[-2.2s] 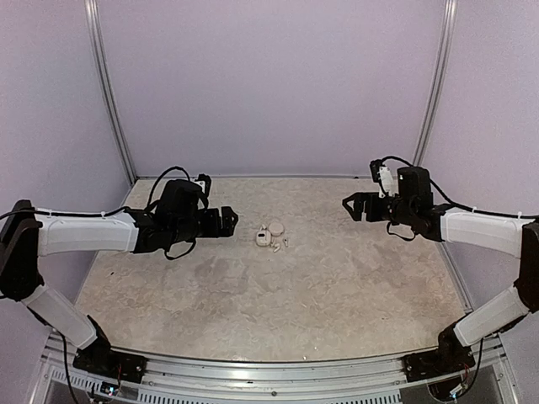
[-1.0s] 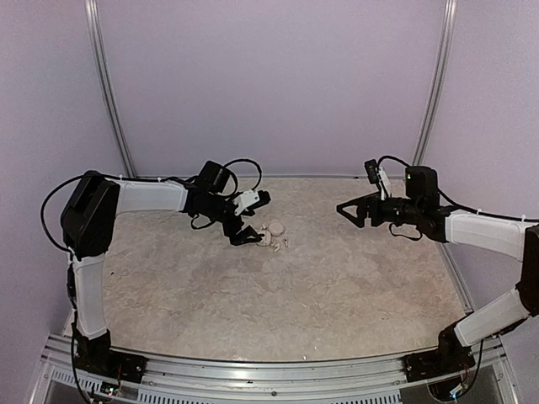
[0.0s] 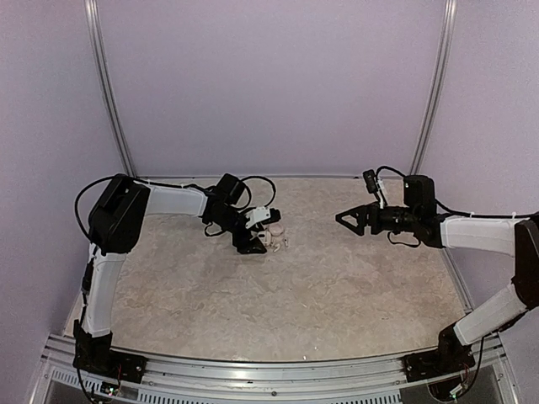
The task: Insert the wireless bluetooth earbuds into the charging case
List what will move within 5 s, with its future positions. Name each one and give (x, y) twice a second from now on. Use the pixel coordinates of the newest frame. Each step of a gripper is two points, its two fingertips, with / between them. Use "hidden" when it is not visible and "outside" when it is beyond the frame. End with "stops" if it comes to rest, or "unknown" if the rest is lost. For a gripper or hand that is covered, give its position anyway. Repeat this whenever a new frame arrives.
white charging case: (264, 238) (264, 240) hidden hidden hidden hidden (276, 294) hidden hidden (273, 291) (273, 291)
robot's left gripper: (263, 233)/(265, 253) (264, 238)/(266, 252) (247, 250)/(257, 263) (250, 282)/(268, 288) (262, 287)/(284, 288) (258, 262)/(292, 271) (241, 226)/(273, 237) (266, 283)/(303, 287) (254, 290)/(289, 291) (235, 292)/(268, 301) (247, 271)/(266, 294)
robot's right gripper: (338, 217)/(352, 213) (337, 216)/(351, 213) (338, 217)/(350, 216) (338, 216)/(351, 214) (338, 216)/(351, 214) (340, 214)/(354, 211) (350, 197)/(368, 192) (359, 190)/(380, 186) (355, 195)/(374, 191) (353, 197)/(371, 193) (349, 200)/(365, 197)

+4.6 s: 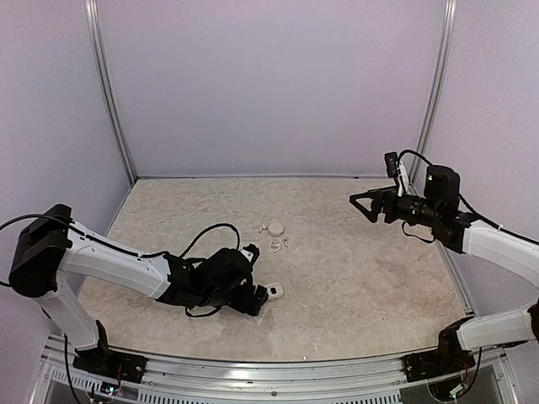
white charging case: (273, 291) (273, 291) (273, 291) (274, 291) (284, 280) (307, 256) (307, 246) (307, 239) stops
robot's left gripper: (238, 285)/(266, 298) (255, 270)/(269, 293) (267, 287)/(274, 307) (271, 286)/(277, 302) (281, 273)/(286, 289) (301, 241)/(310, 262) (301, 234)/(310, 255) (302, 232)/(311, 254) (300, 231)/(309, 253) stops
robot's right gripper: (352, 198)/(369, 194) (345, 208)/(361, 206) (343, 215)/(359, 216) (349, 214)/(366, 215) (348, 228)/(356, 223) (339, 243)/(337, 232) (316, 260)/(315, 253) (311, 253)/(310, 248) (309, 251)/(307, 247) stops

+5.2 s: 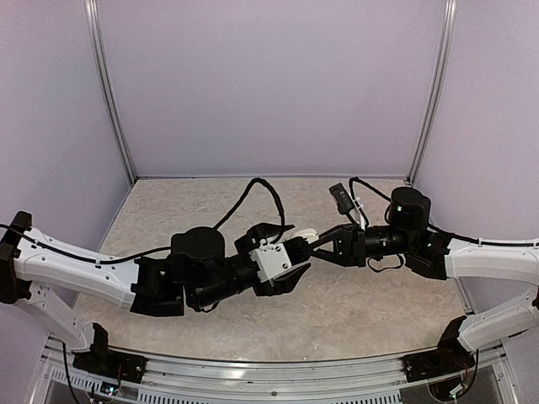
white charging case: (305, 240) (303, 239) (302, 243) (300, 247) (297, 251) (297, 249) (297, 251) (301, 247) (310, 239) (317, 236) (318, 237)
robot's left gripper: (292, 228)/(308, 265) (275, 213)/(291, 247) (286, 219)/(298, 249) (284, 218)/(295, 245) (274, 202)/(287, 226) (277, 212)/(285, 236) (288, 220)/(294, 238) (279, 208)/(288, 230) (239, 181)/(254, 189) (258, 209)/(270, 215) (257, 222)/(266, 227)
robot's right gripper: (306, 250)/(305, 247) (307, 247)/(306, 242) (304, 256)/(303, 249) (303, 257)/(302, 250) (302, 265)/(301, 257) (302, 263)/(301, 255) (302, 266)/(300, 257) (303, 260)/(302, 252) (314, 250)/(315, 243) (319, 249)/(320, 242) (321, 249)/(321, 243)

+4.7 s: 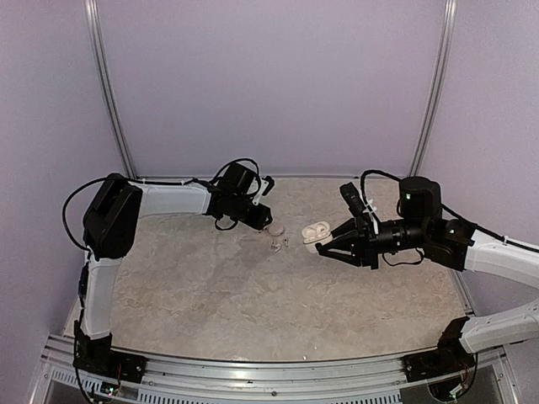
robot's left gripper: (259, 216)/(270, 221) (257, 222)/(266, 226) (260, 225)/(267, 228) (251, 237)/(255, 239) (232, 290)/(236, 293) (218, 316)/(223, 319) (213, 318)/(222, 325) (211, 319)/(219, 325) (212, 321)/(217, 325) (220, 304)/(224, 307) (235, 205)/(240, 207)
robot's right gripper: (320, 249)/(321, 243) (321, 249)/(321, 243) (321, 249)/(321, 243) (321, 249)/(321, 243) (321, 250)/(321, 243) (321, 251)/(320, 244) (321, 251)/(320, 244) (321, 251)/(320, 244) (321, 251)/(320, 244) (321, 249)/(320, 242) (323, 237)/(323, 229)

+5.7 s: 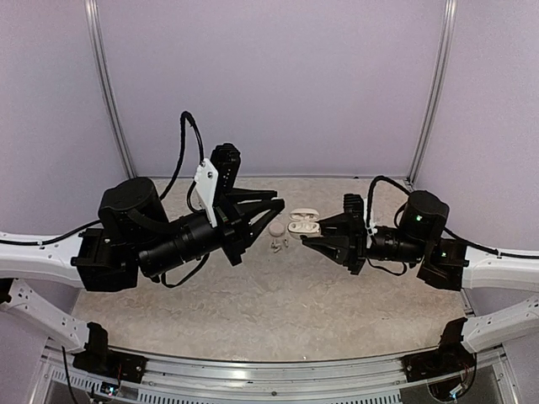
white charging case: (304, 225) (302, 223) (304, 221) (303, 222) (304, 220) (304, 220) (304, 219) (303, 219) (299, 226) (298, 234) (299, 237)
white earbud: (276, 199) (286, 205) (294, 211) (294, 211) (293, 211) (294, 215) (292, 217) (292, 216) (288, 227) (287, 238) (288, 241)
robot's left gripper: (276, 196)/(282, 202) (287, 205)/(292, 211) (291, 208)/(297, 215) (290, 207)/(296, 214) (290, 208)/(296, 215) (292, 213)/(297, 220) (291, 212)/(303, 228) (272, 211)/(290, 235) (232, 196)/(263, 237) (260, 205)/(287, 245) (259, 201)/(284, 234)
robot's right gripper: (304, 240)/(305, 229) (301, 237)/(303, 227) (301, 236)/(303, 225) (301, 238)/(302, 227) (301, 235)/(303, 225) (301, 234)/(303, 225) (302, 234)/(303, 224) (302, 233)/(303, 223) (299, 244)/(300, 233) (301, 253)/(299, 241) (301, 255)/(299, 243)

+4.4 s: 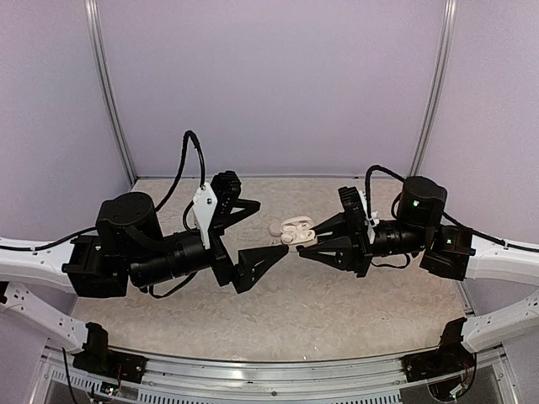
white charging case: (298, 233) (299, 237) (299, 238) (300, 239) (302, 238) (314, 229) (326, 220) (336, 216) stops
white earbud: (287, 237) (288, 241) (289, 242) (290, 244) (293, 243) (306, 232) (318, 220) (328, 214) stops
robot's left gripper: (258, 205)/(286, 247) (259, 201)/(284, 234) (262, 203)/(285, 236) (264, 204)/(288, 237) (267, 206)/(291, 238) (265, 203)/(289, 235) (239, 194)/(264, 212) (259, 235)/(275, 248) (271, 245)/(281, 251) (275, 251)/(284, 255) (276, 244)/(284, 248)
robot's right gripper: (300, 252)/(299, 240) (301, 255)/(299, 243) (301, 255)/(299, 244) (301, 257)/(299, 245) (301, 258)/(299, 246) (304, 255)/(303, 244) (325, 236)/(326, 229) (335, 229)/(337, 222) stops

